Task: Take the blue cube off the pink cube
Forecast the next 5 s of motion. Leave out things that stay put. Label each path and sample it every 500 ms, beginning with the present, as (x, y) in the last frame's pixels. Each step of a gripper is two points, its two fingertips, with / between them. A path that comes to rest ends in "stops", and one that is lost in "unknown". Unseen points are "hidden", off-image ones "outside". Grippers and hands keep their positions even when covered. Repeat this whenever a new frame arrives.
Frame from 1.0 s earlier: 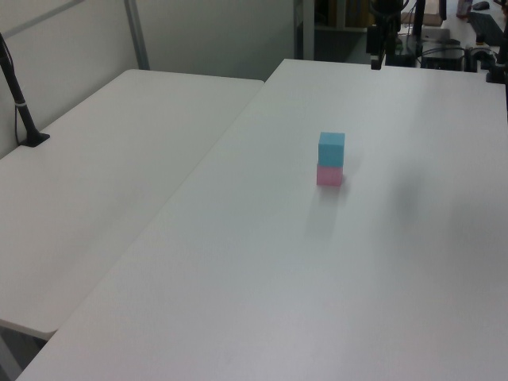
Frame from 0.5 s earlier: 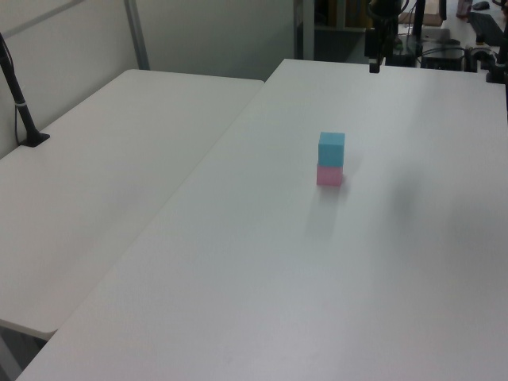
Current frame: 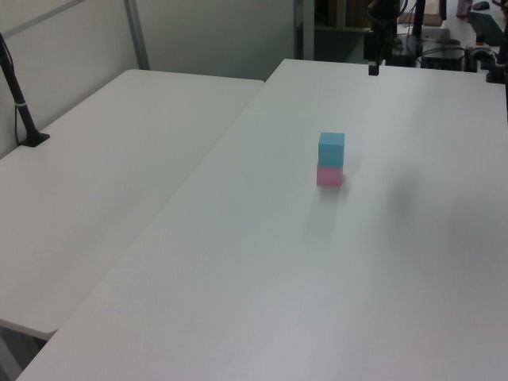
blue cube: (331, 149) (331, 149) (331, 149) (331, 150) (327, 142) (317, 163) (305, 231) (298, 246) stops
gripper: (386, 61)/(374, 76) (376, 74)/(364, 90) (340, 117)/(331, 136) (334, 139)/(328, 159) (330, 138)/(326, 151) (319, 158)/(316, 171) (307, 231)/(303, 248) (301, 241)/(295, 260) (318, 150)/(305, 173) (355, 80)/(345, 99) (369, 64)/(358, 82)

